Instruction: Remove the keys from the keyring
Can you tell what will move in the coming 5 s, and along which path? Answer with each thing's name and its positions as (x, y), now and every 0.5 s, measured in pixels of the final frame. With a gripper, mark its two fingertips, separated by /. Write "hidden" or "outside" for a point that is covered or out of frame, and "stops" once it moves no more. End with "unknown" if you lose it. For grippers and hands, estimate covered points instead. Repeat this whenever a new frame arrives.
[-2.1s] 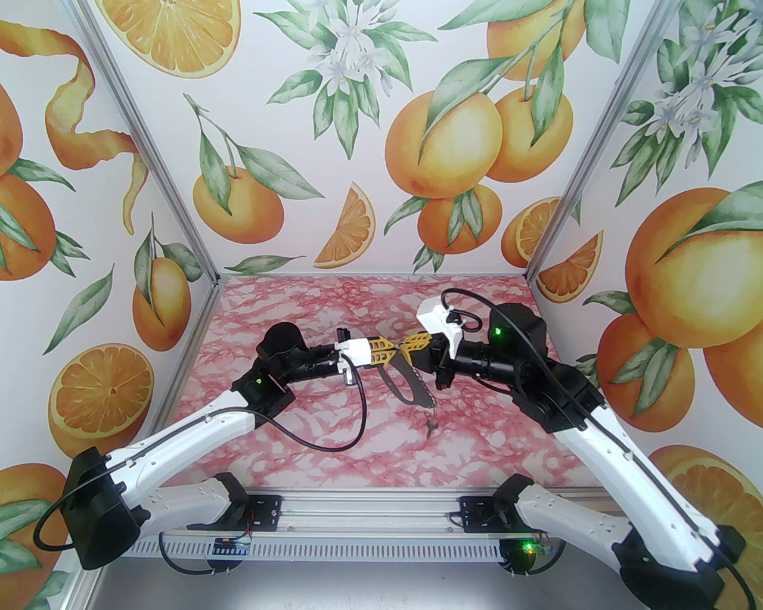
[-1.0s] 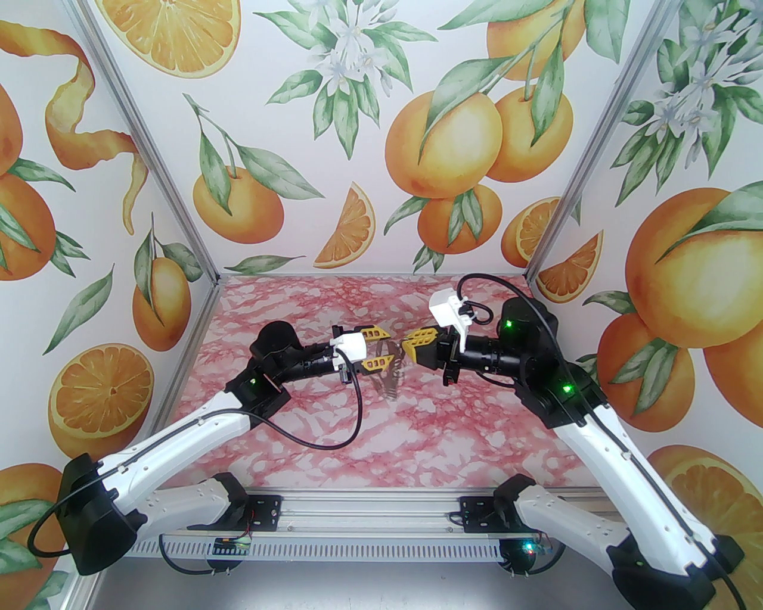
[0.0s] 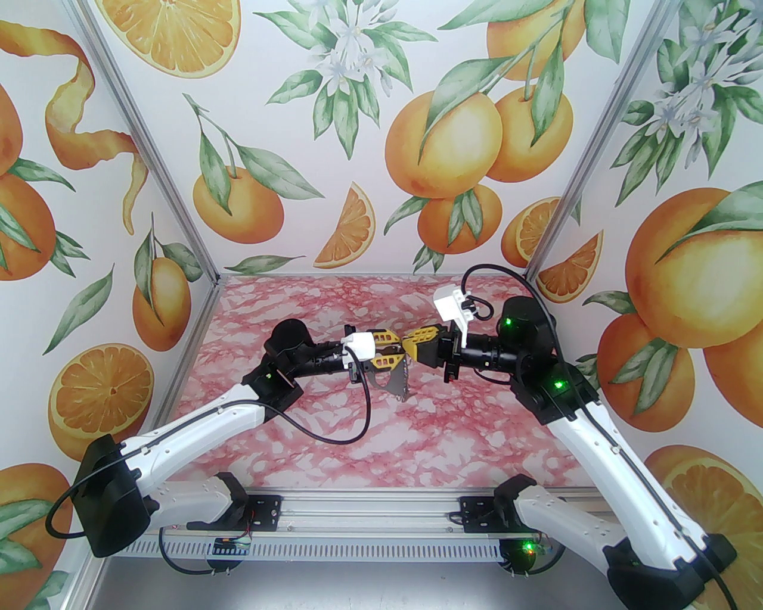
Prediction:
metal keyring plate with small rings: (391, 368) (395, 353) (397, 350) (402, 354) (395, 365) (387, 368) (387, 361) (393, 355) (395, 348) (392, 346) (389, 344)
small silver key: (401, 399) (407, 368) (403, 367) (408, 374) (391, 405) (397, 412) (386, 396) (395, 382) (398, 374) hidden hidden
left gripper: (402, 341)/(404, 355) (404, 343)/(404, 347) (404, 346)/(404, 350) (407, 344)/(407, 348) (399, 335)/(401, 356) (397, 332)/(401, 349) (398, 331)/(401, 345) (399, 333)/(400, 342) (399, 336)/(399, 341) (396, 335)/(396, 339) (392, 334)/(392, 338)

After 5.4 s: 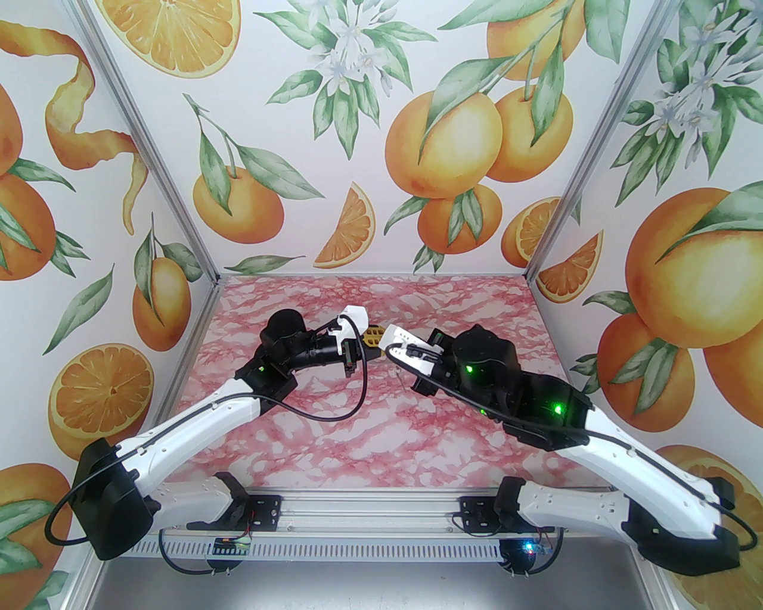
metal keyring plate with small rings: (386, 343) (383, 334) (365, 336) (352, 344) (358, 348) (365, 337) (369, 327) (374, 324) (374, 324) (380, 333) (389, 344)
small silver key: hidden (389, 361) (374, 365) (365, 363) (373, 367) (383, 368) (388, 365) (391, 364) (391, 364) (396, 374) (402, 386)
left gripper: (390, 334)/(390, 337) (385, 322)/(385, 325) (367, 315)/(367, 319) (349, 319)/(349, 323) (354, 322)/(354, 325) (362, 309)/(362, 312) (366, 297)/(366, 300) (372, 294)/(372, 298) (370, 293)/(370, 297) (359, 306)/(360, 311) (346, 323)/(347, 328)
right gripper: (387, 338)/(387, 344) (396, 338)/(394, 356) (419, 357)/(413, 372) (426, 385)/(418, 399) (416, 385)/(410, 399) (401, 377)/(390, 389) (393, 367)/(383, 383) (388, 362)/(380, 381) (390, 359)/(381, 376) (388, 351)/(381, 364) (383, 341)/(379, 351)

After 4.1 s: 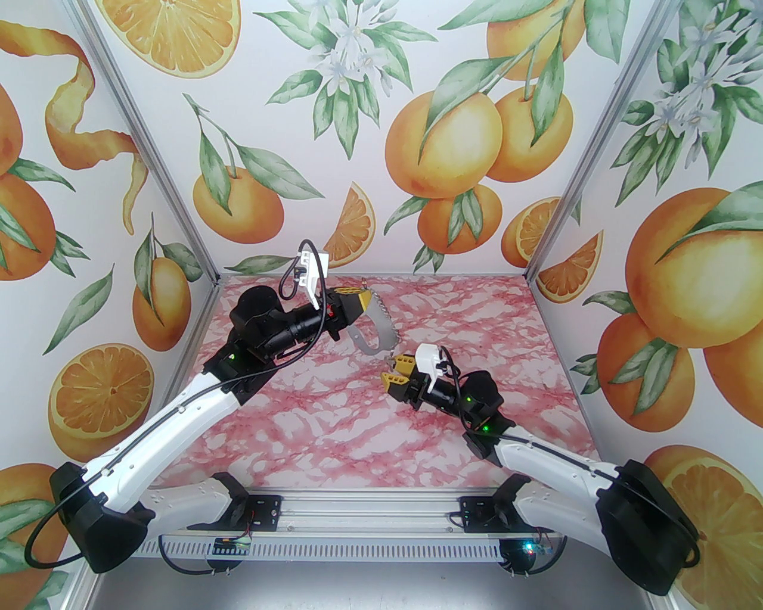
metal keyring plate with small rings: (373, 324) (382, 335) (391, 346) (399, 357) (403, 357) (392, 362) (391, 353) (374, 360) (368, 363) stops
small silver key: (391, 365) (397, 376) (404, 388) (410, 400) stops
left gripper: (370, 293)/(370, 297) (356, 310)/(357, 314) (343, 326)/(345, 332) (330, 343)/(333, 349) (332, 338)/(344, 353) (337, 335)/(356, 360) (352, 341)/(367, 372) (364, 340)/(378, 370) (362, 337)/(379, 365) (358, 334)/(376, 359) (353, 331)/(374, 353)
right gripper: (391, 359)/(381, 375) (387, 349)/(380, 362) (382, 340)/(379, 348) (378, 330)/(378, 335) (381, 334)/(381, 339) (383, 338)/(383, 343) (380, 335)/(380, 340) (375, 333)/(375, 338) (372, 332)/(372, 337) stops

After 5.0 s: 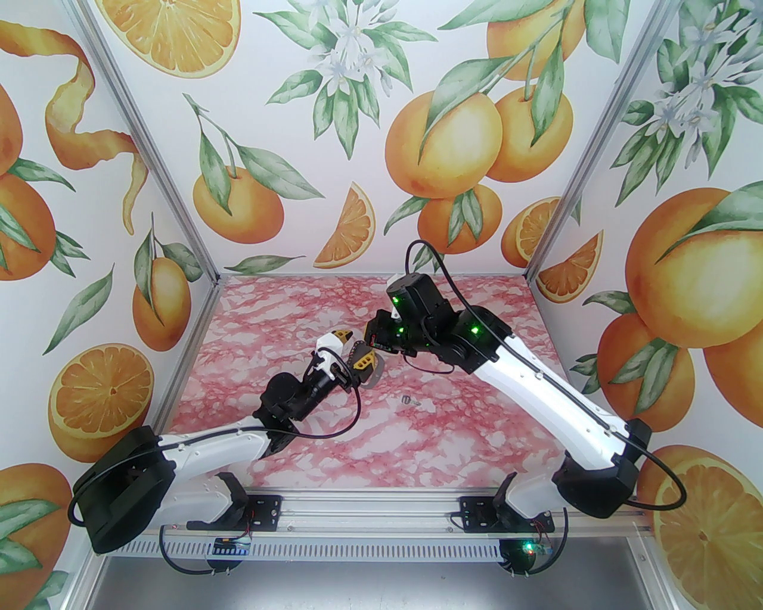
metal keyring plate with small rings: (367, 363) (368, 358) (370, 352) (373, 348) (381, 350) (376, 352) (377, 352) (383, 348) stops
left gripper: (353, 331)/(374, 353) (359, 329)/(374, 344) (366, 327)/(374, 336) (372, 325)/(375, 329) (375, 324)/(378, 328) (373, 326)/(375, 329) (374, 325)/(376, 329) (380, 321)/(381, 325) (385, 318)/(386, 322) stops
right gripper: (367, 331)/(367, 336) (370, 331)/(370, 336) (372, 330)/(372, 335) (375, 330)/(375, 334) (378, 327)/(378, 333) (383, 324)/(383, 333) (390, 322)/(389, 333) (400, 316)/(398, 329) (402, 312)/(401, 326) (393, 313)/(393, 328) (389, 313)/(389, 326)

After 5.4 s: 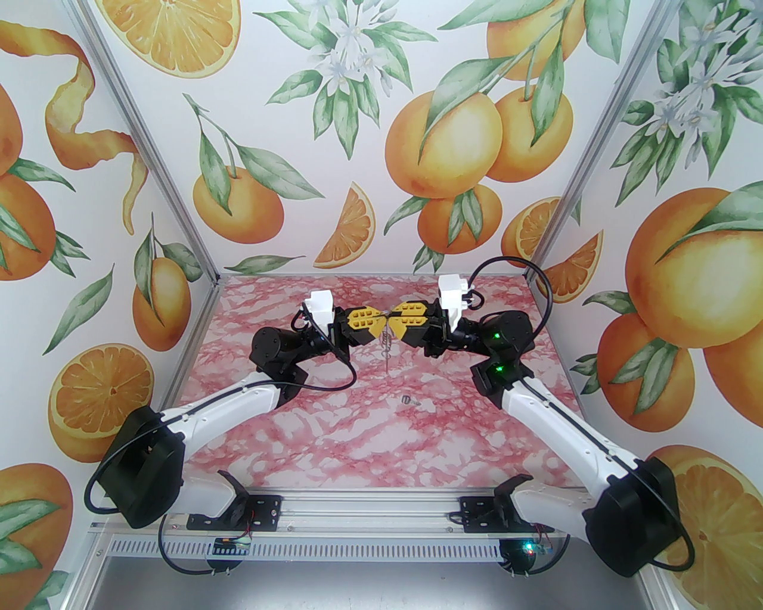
metal keyring plate with small rings: (386, 343) (386, 341) (385, 344) (383, 348) (385, 350) (392, 356) (389, 363) (392, 362) (397, 362) (398, 365) (397, 358)
left gripper: (386, 315)/(386, 318) (386, 312)/(386, 316) (380, 311)/(382, 318) (374, 310)/(377, 321) (370, 309)/(374, 323) (378, 314)/(382, 330) (390, 323)/(392, 340) (398, 330)/(398, 344) (401, 335)/(400, 342) (401, 336)/(401, 341) (401, 331)/(401, 334)
right gripper: (389, 315)/(387, 319) (387, 312)/(387, 316) (388, 316)/(388, 319) (389, 319)/(389, 323) (392, 323)/(392, 327) (399, 333)/(399, 337) (401, 338)/(401, 342) (402, 338)/(402, 341) (402, 338)/(402, 341) (402, 338)/(402, 341) (409, 334)/(406, 343)

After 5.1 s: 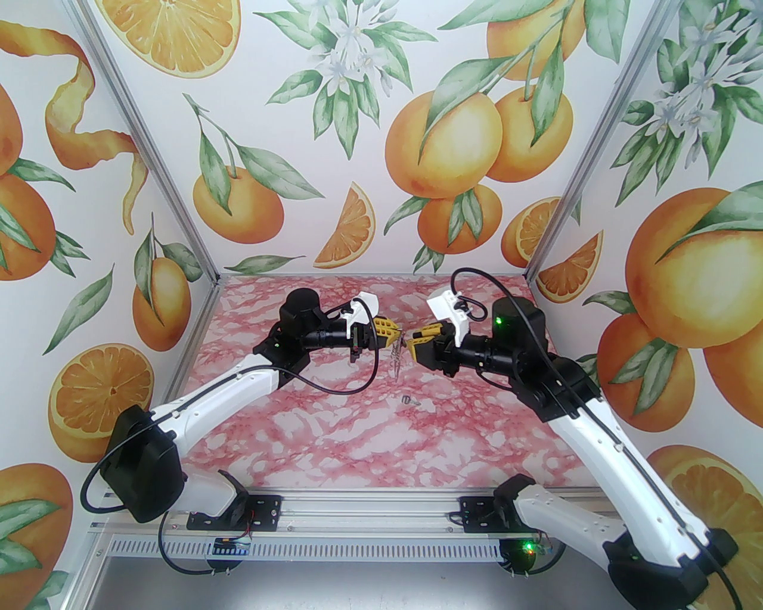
right gripper: (411, 332)/(407, 343) (424, 336)/(414, 345) (416, 342)/(410, 347) (408, 329)/(404, 333) (399, 325)/(397, 330) (400, 327)/(398, 331) (403, 329)/(401, 333) stops

